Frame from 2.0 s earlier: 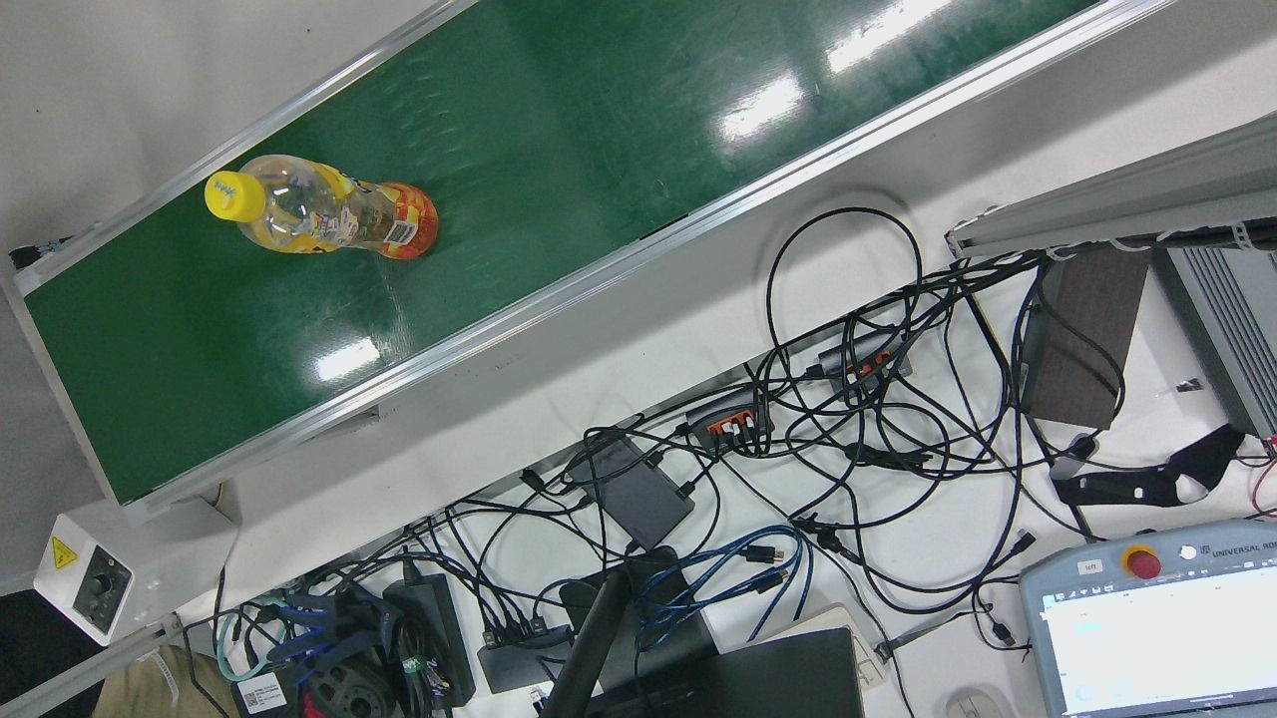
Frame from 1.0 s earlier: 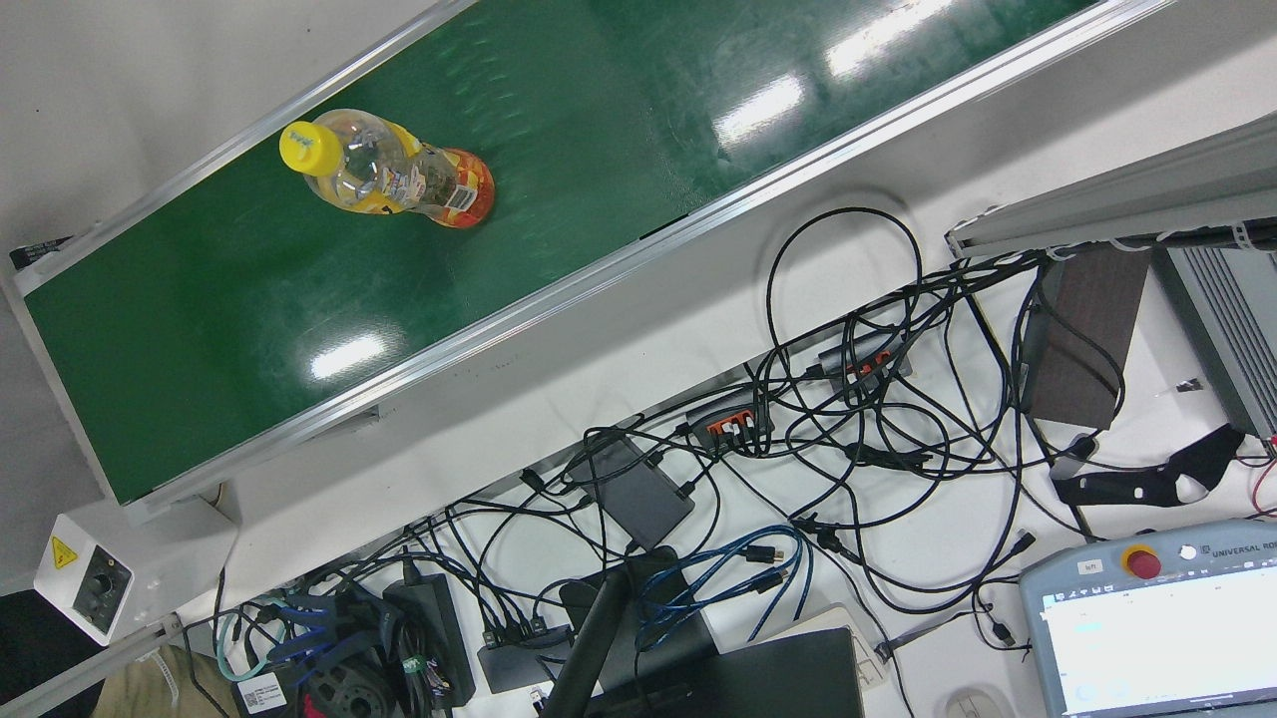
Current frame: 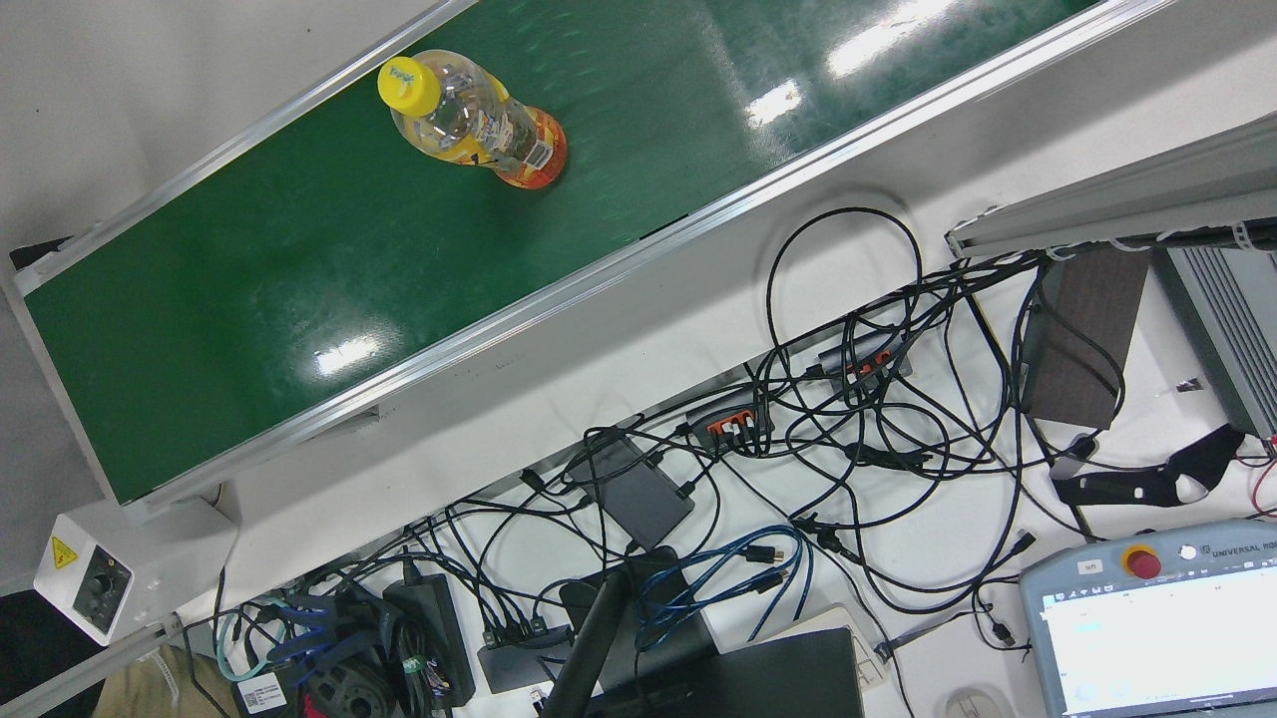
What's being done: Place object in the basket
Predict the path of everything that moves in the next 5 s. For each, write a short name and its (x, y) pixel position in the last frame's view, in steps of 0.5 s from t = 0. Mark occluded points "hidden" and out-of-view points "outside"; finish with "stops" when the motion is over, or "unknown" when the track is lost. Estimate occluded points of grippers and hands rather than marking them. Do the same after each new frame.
plastic tea bottle with yellow cap: (473, 120) (519, 92) (561, 68) (593, 52) (626, 36) (677, 28) (727, 20) (774, 13) (819, 7) hidden hidden

